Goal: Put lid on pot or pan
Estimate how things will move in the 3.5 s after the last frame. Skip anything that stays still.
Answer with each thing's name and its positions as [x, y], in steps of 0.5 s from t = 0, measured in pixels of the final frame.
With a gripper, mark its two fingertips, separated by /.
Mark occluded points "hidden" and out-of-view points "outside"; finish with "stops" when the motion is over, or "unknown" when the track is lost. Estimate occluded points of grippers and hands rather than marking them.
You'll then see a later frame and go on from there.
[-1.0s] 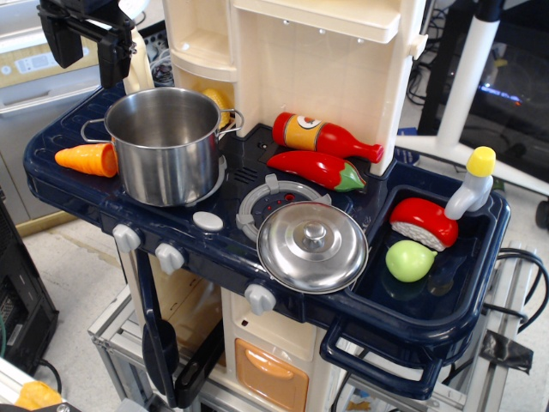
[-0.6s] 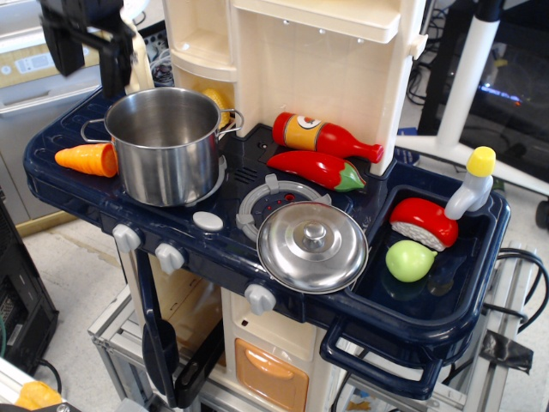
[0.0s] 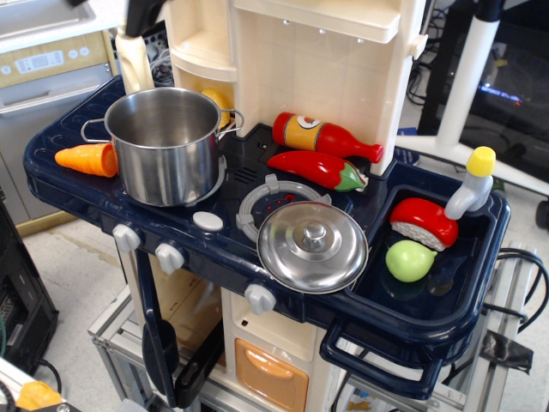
steel pot lid: [312, 246] [312, 246] [312, 246] [312, 246] [308, 246] [286, 225] [201, 120] [157, 90]
black robot gripper: [75, 4]/[133, 35] [171, 97]/[235, 123] [267, 190]/[338, 210] [269, 224]/[335, 240] [280, 240]/[327, 251] [274, 222]/[300, 228] [192, 105]/[218, 112] [144, 78]/[165, 86]

